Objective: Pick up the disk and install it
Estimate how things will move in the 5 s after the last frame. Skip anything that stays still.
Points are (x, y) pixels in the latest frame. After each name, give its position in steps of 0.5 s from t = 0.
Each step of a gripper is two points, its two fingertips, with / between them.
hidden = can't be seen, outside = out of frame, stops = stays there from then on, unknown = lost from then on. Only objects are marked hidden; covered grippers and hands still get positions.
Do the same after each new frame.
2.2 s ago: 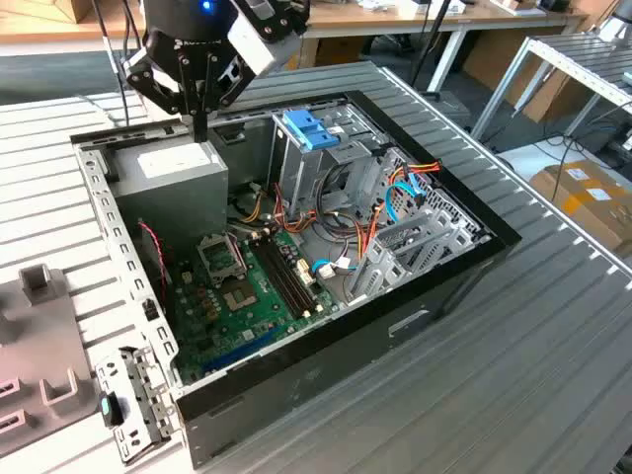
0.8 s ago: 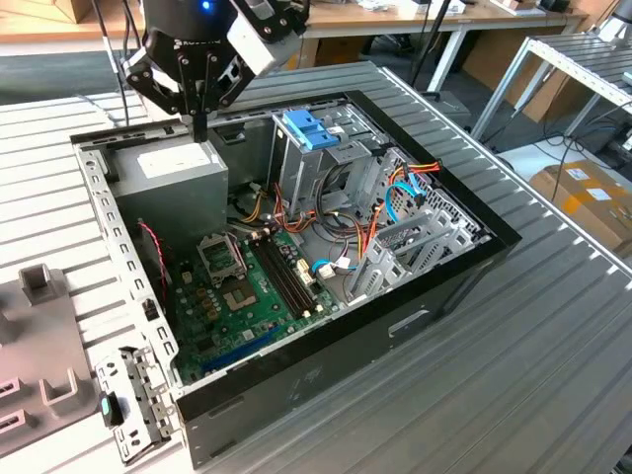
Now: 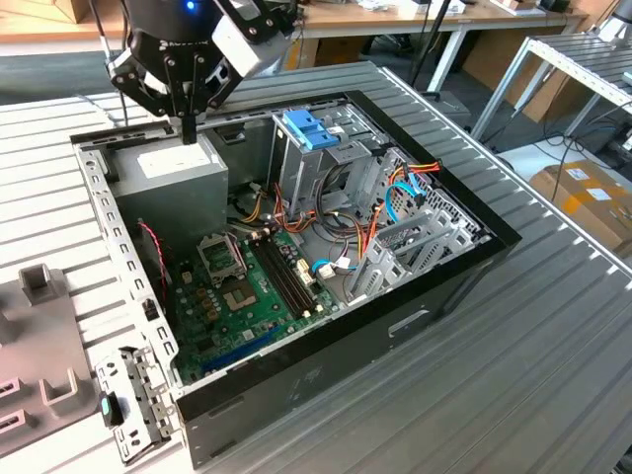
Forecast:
gripper: (188, 143)/(188, 143) (178, 144)/(177, 144) (171, 146)/(171, 146) (165, 146)/(165, 146) (164, 146)/(164, 146) (164, 146)/(163, 147) (159, 147)/(159, 147) (154, 148)/(154, 148) (145, 149)/(145, 149) (135, 150)/(135, 150) (127, 151)/(126, 151)

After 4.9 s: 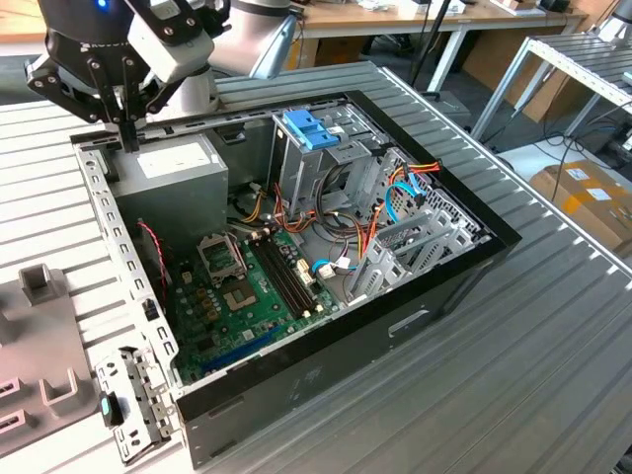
gripper: (128, 150)/(127, 151) (117, 151)/(117, 151) (104, 153)/(103, 153) (90, 155)/(89, 155) (72, 157)/(71, 157) (53, 159)/(53, 159) (41, 160)/(40, 160) (41, 160)/(40, 160) (40, 160)/(39, 160) (25, 163)/(24, 163) (11, 165)/(10, 165)

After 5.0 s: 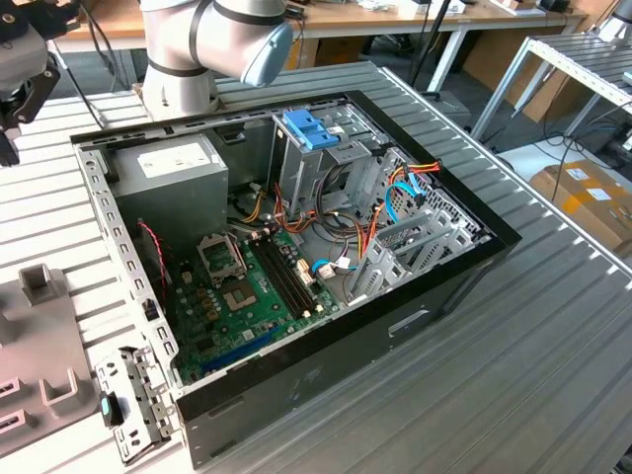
gripper: (11, 165)/(10, 165) outside outside outside outside outside outside outside outside outside outside

